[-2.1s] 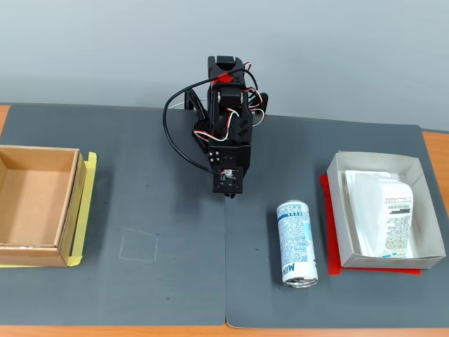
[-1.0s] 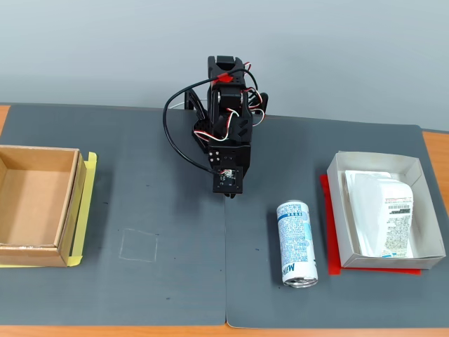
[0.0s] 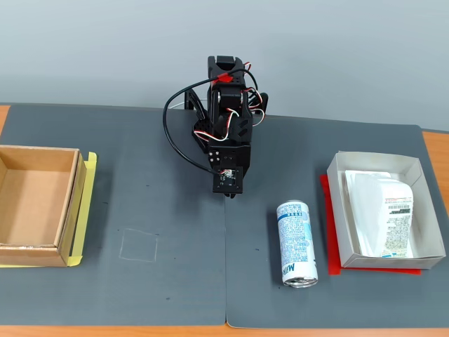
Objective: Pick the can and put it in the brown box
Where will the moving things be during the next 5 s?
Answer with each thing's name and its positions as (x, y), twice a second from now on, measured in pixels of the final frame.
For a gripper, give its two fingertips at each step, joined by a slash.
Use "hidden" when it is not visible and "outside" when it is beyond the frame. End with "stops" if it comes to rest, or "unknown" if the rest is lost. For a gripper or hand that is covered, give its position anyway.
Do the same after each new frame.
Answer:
gripper: (230, 198)/(230, 198) (230, 198)/(230, 198) (230, 198)/(230, 198) (230, 197)/(230, 197) (232, 191)/(232, 191) (256, 189)/(256, 189) (273, 189)/(273, 189) (286, 199)/(286, 199) (305, 221)/(303, 222) (311, 229)/(271, 234) (315, 239)/(274, 245)

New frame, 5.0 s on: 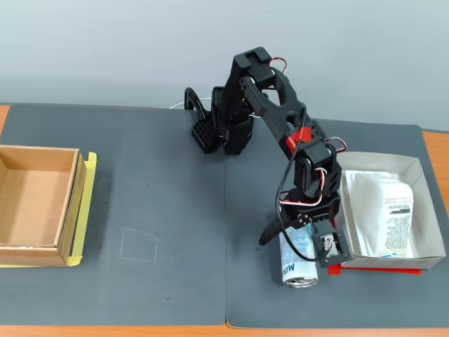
white and blue drink can: (297, 244) (297, 244) (297, 244) (297, 244) (300, 245) (282, 232) (258, 215) (168, 178) (84, 168) (44, 178) (36, 190)
gripper: (315, 239)/(274, 245) (321, 243)/(281, 250) (311, 246)/(272, 248) (309, 246)/(270, 247) (310, 249)/(294, 250) (310, 253)/(294, 253) (271, 221)/(253, 224) (175, 188)/(154, 184) (92, 173)/(73, 165) (40, 187)/(21, 180) (7, 180)/outside

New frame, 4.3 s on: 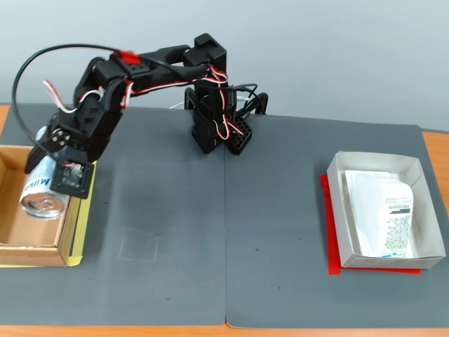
white and blue drink can: (47, 173) (39, 185) (32, 197) (33, 203) (28, 203) (32, 201) (30, 202) (29, 202) (28, 203) (26, 204) (33, 202)
gripper: (58, 184)/(39, 176) (12, 178)/outside (8, 183)/outside (33, 190)/outside (66, 163)/(65, 162) (154, 155)/(154, 155) (216, 166)/(215, 166) (217, 210)/(217, 210) (221, 206)/(221, 206) (222, 197)/(221, 197) (222, 197)/(221, 197)

